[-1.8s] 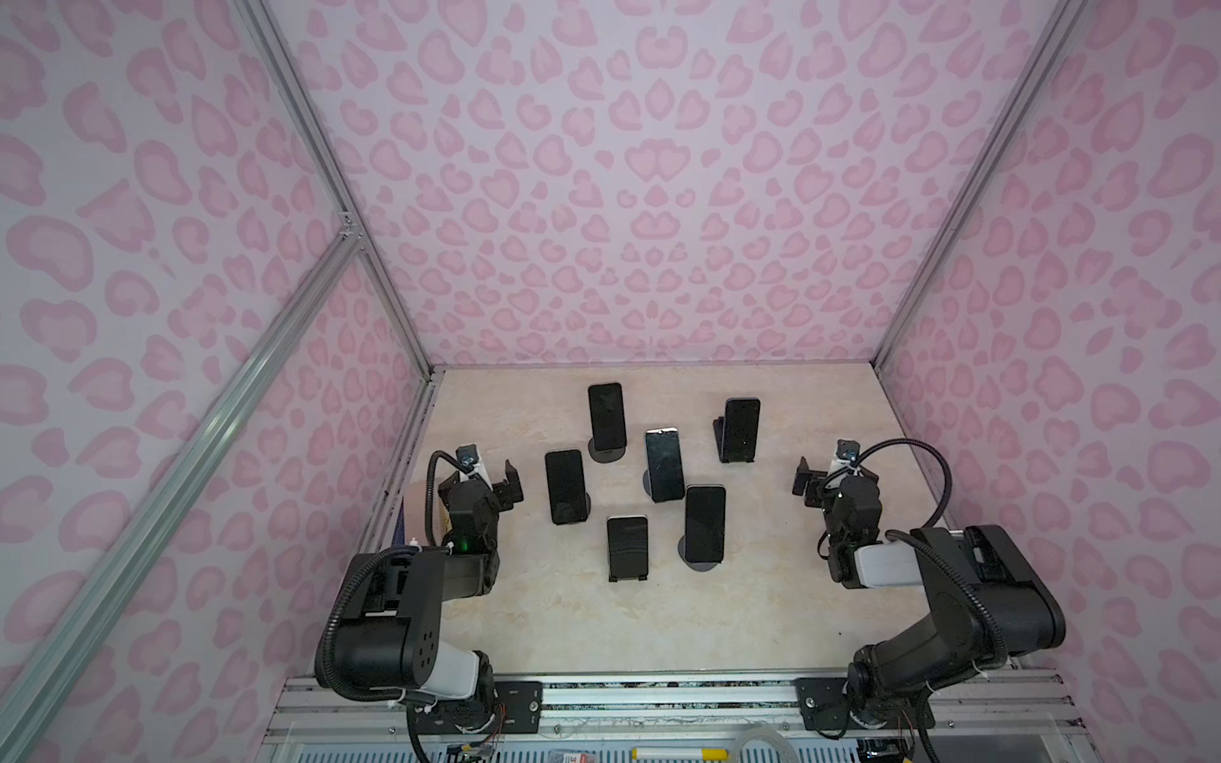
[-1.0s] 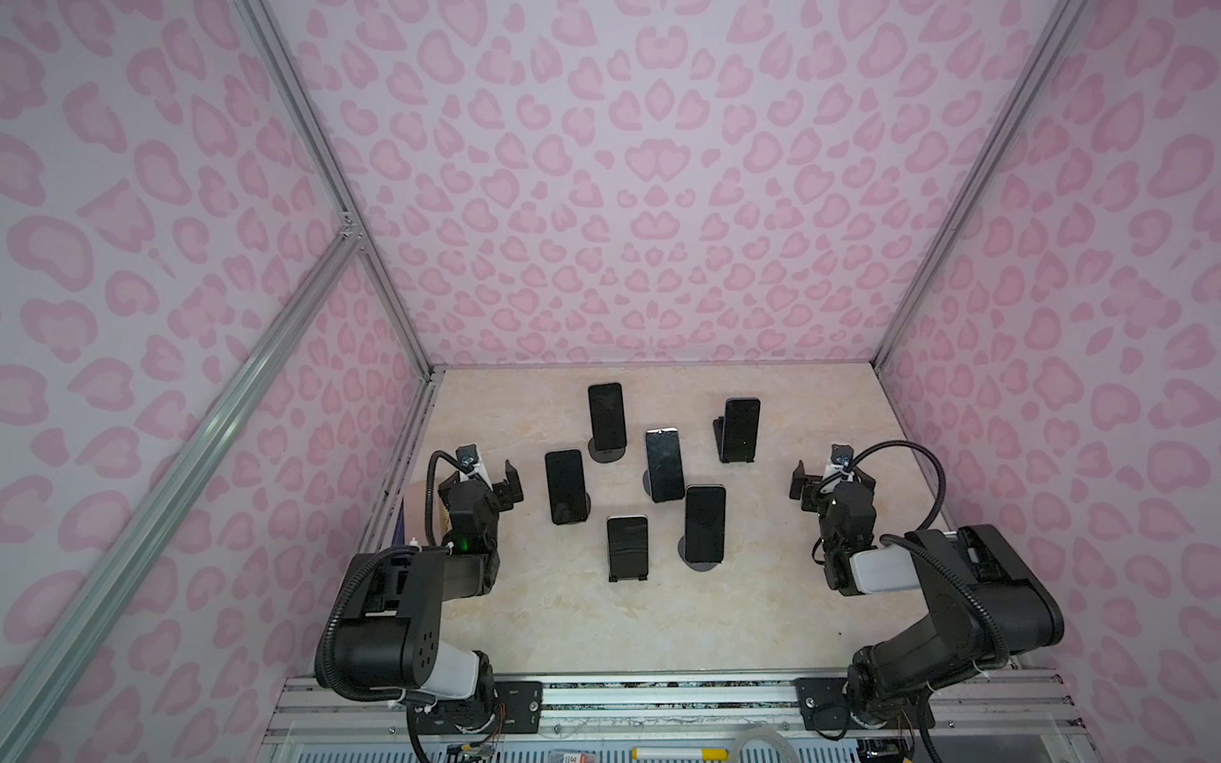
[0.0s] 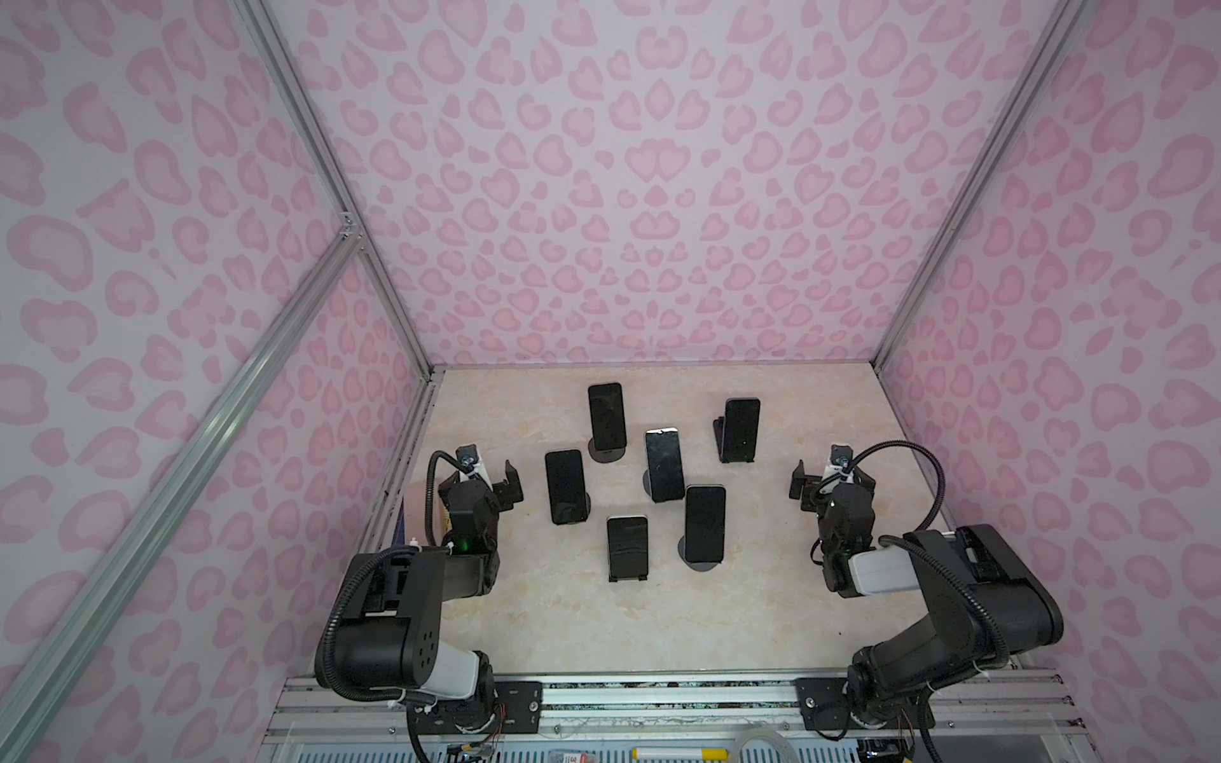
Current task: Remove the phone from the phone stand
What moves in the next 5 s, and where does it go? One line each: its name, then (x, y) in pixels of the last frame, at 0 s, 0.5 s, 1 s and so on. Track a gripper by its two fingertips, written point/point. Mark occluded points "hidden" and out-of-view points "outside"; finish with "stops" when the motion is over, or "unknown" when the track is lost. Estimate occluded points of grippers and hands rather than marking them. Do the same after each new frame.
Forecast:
robot's left gripper: (461, 472)/(508, 463) (461, 472)/(508, 463) (461, 472)/(508, 463) (461, 472)/(508, 463) (461, 472)/(508, 463) (461, 472)/(508, 463) (461, 472)/(508, 463) (459, 454)/(507, 446) (439, 380)/(494, 370) (463, 382)/(498, 351) (511, 414)/(550, 389)
robot's right gripper: (802, 463)/(852, 468) (803, 460)/(853, 465) (803, 460)/(853, 465) (803, 460)/(853, 465) (803, 460)/(853, 465) (803, 460)/(853, 465) (805, 459)/(854, 464) (804, 459)/(854, 464) (818, 369)/(874, 380) (802, 415)/(841, 428) (801, 471)/(842, 485)

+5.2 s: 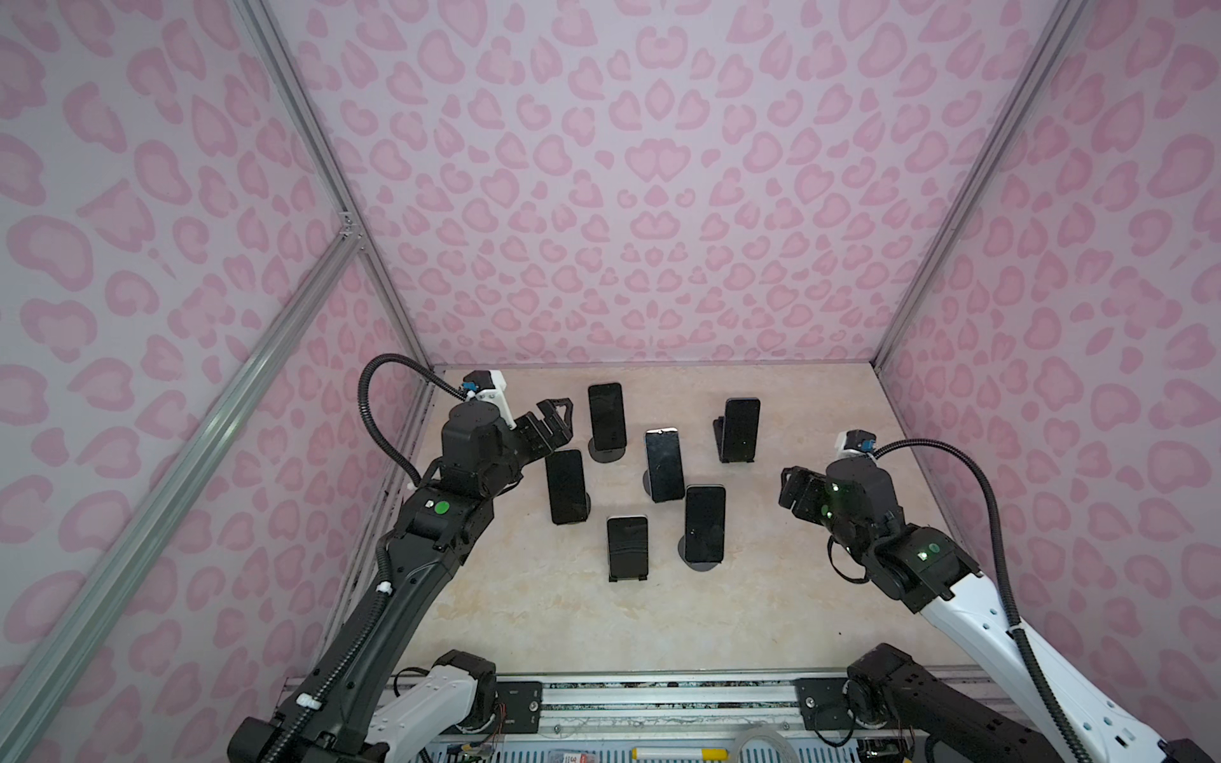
robot's left gripper: (529, 422)/(570, 402) (581, 435)/(616, 422) (594, 438)/(626, 425) (598, 438)/(630, 425) (599, 440)/(631, 426) (601, 441)/(633, 427) stops
robot's right gripper: (783, 472)/(827, 486) (716, 468)/(767, 475) (686, 475)/(737, 478) (680, 481)/(731, 482) (682, 488)/(733, 489) (680, 494)/(731, 495) (680, 498)/(726, 499) (682, 500)/(724, 501) (686, 501)/(723, 502) (687, 501)/(723, 501) (694, 492)/(730, 492)

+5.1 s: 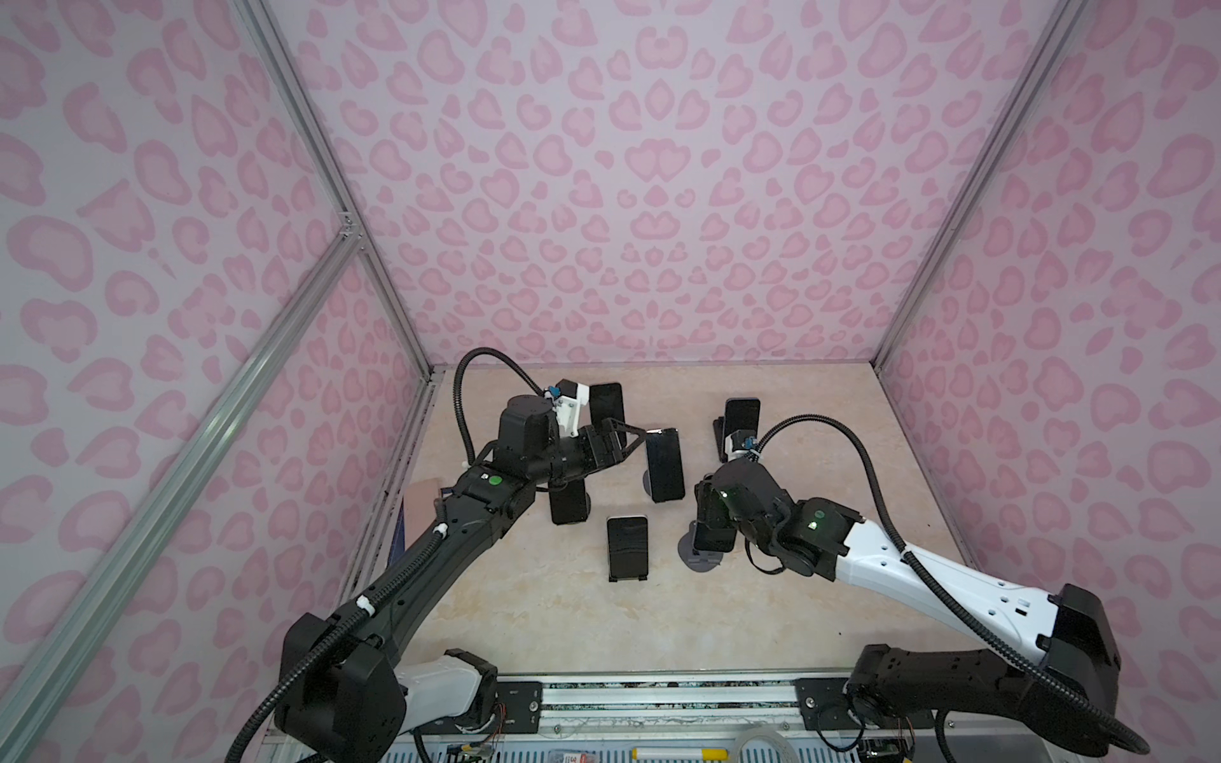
black smartphone: (715, 515) (761, 494) (792, 508) (795, 511) (794, 518) (793, 522) (790, 525) (791, 524) (789, 523) (780, 524) (772, 525)
robot's left gripper: (616, 449)/(646, 436) (642, 463)/(673, 456) (653, 470)/(685, 465) (646, 461)/(679, 457) stops
robot's right gripper: (697, 488)/(734, 488) (747, 463)/(785, 468) (778, 477)/(814, 485) (779, 477)/(812, 486) (776, 490)/(809, 499) (776, 495)/(809, 503) (771, 501)/(804, 509) (772, 501)/(806, 508) (769, 498)/(806, 504) (757, 500)/(790, 503) (745, 502)/(783, 503)

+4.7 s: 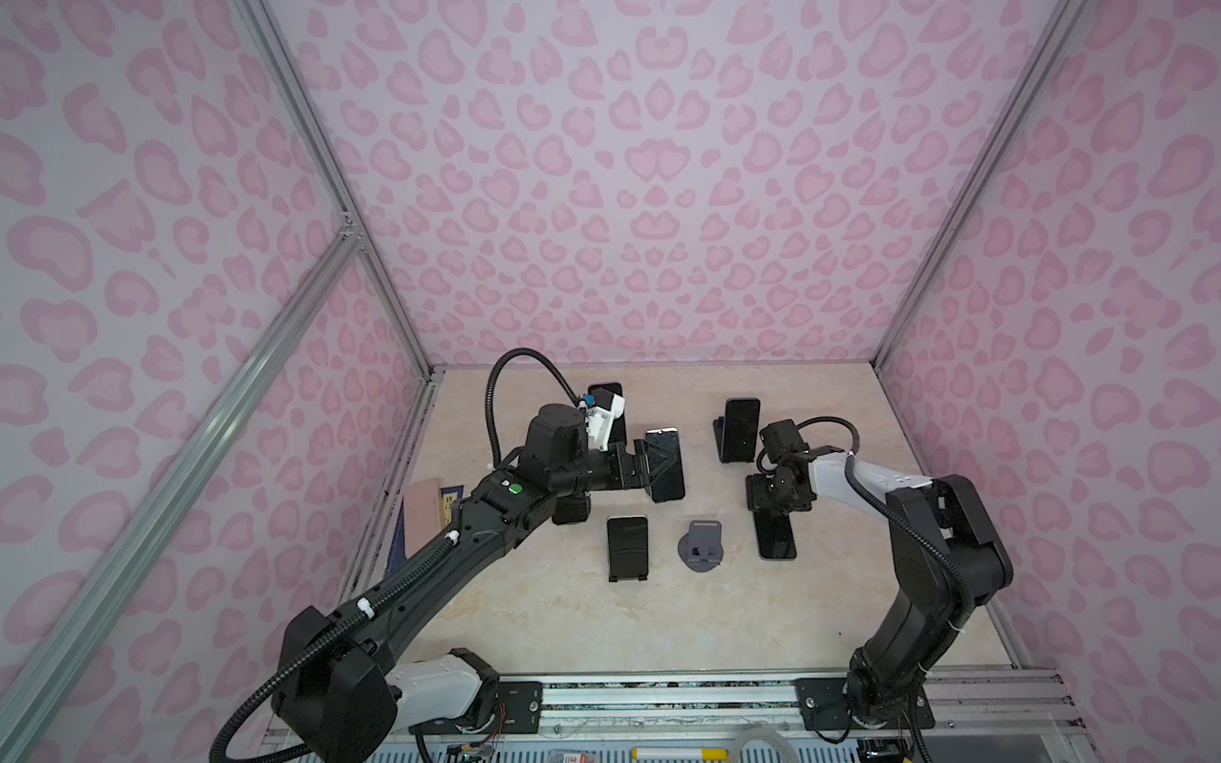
grey round-base phone stand: (702, 546) (702, 546) (702, 546) (701, 546) (700, 546) (702, 544) (777, 495) (843, 466) (876, 471) stops
robot's left gripper: (641, 461)/(674, 457) (637, 458)/(671, 455) (597, 438)/(635, 431) stops
robot's right gripper: (749, 503)/(782, 503) (746, 484)/(787, 485) (706, 500)/(756, 500) (681, 526)/(728, 525) (682, 528)/(723, 527) (688, 529)/(717, 528) (737, 479)/(767, 482) (848, 451)/(876, 463) (873, 451)/(897, 468) (869, 455)/(902, 478) (876, 423)/(917, 450)

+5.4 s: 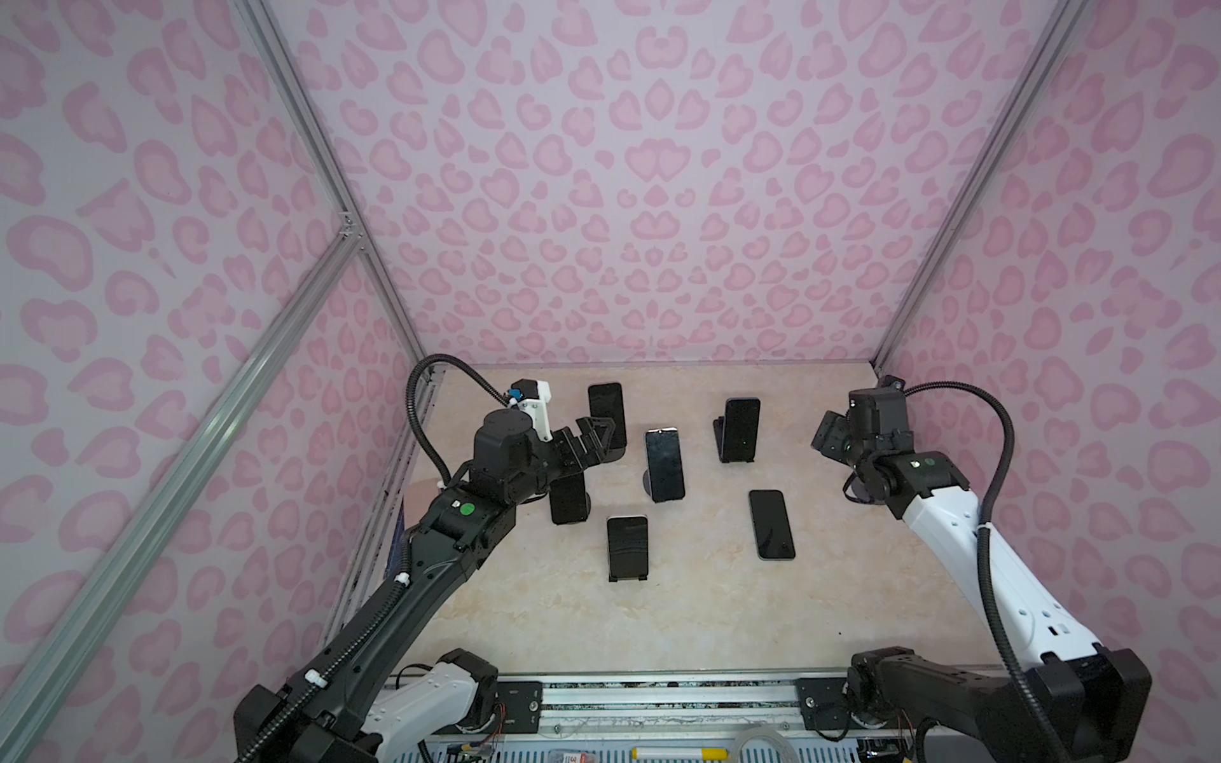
robot's left gripper: (572, 436)/(612, 423) (541, 439)/(583, 418) (546, 438)/(587, 419) (530, 433)/(575, 417) (548, 430)/(591, 416) (573, 437)/(611, 423) (573, 436)/(611, 422) (575, 437)/(613, 423) stops
robot's right gripper: (826, 426)/(871, 444) (769, 467)/(813, 476) (767, 487)/(813, 495) (729, 475)/(778, 471) (696, 486)/(745, 479) (628, 523)/(681, 509) (592, 508)/(647, 502) (595, 514)/(650, 507) stops

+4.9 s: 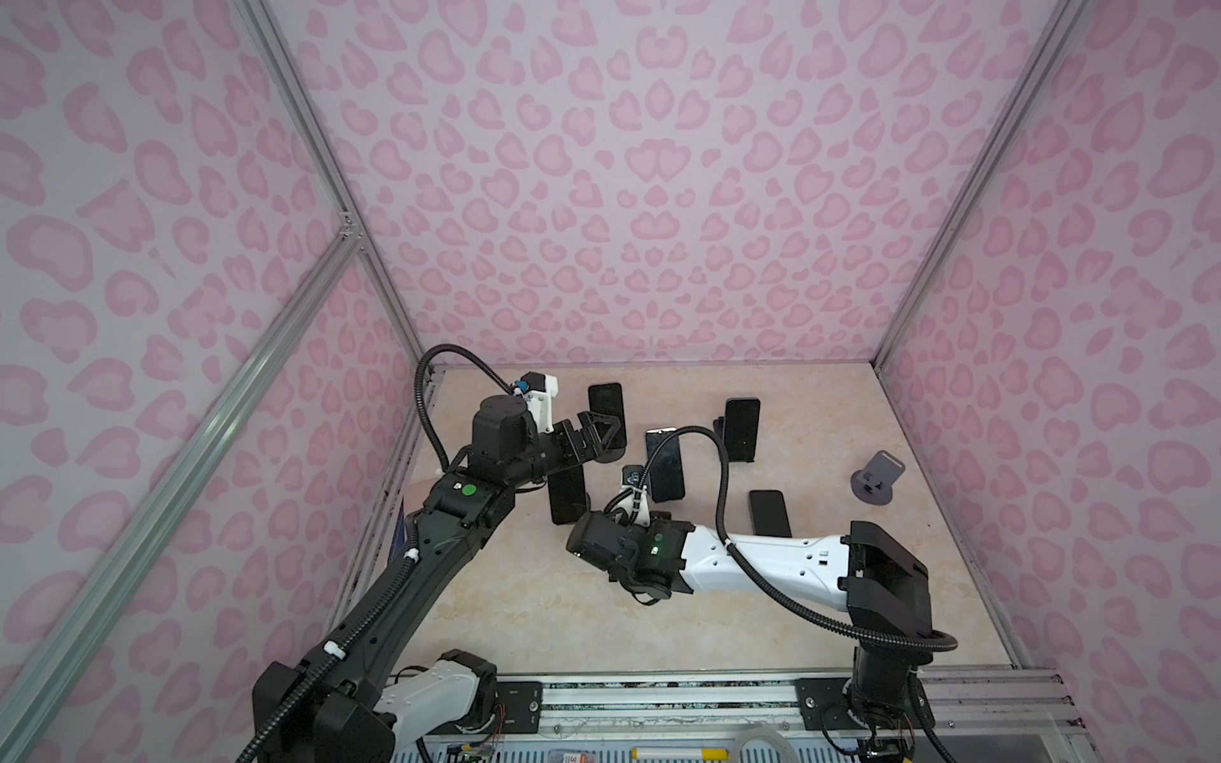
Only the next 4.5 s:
robot's left gripper: (583, 435)/(618, 422) (585, 434)/(619, 422) (585, 435)/(619, 422) (585, 436)/(619, 423) (586, 438)/(620, 424) (594, 441)/(629, 430) (614, 452)/(649, 443) (642, 471)/(678, 466) stops
robot's right gripper: (600, 515)/(648, 515) (603, 519)/(647, 519) (607, 521)/(646, 519) (605, 517)/(644, 513) (634, 506)/(674, 501) (704, 494)/(744, 492) (720, 487)/(758, 485) (715, 487)/(751, 485) (705, 481)/(740, 478) (706, 492)/(740, 490)

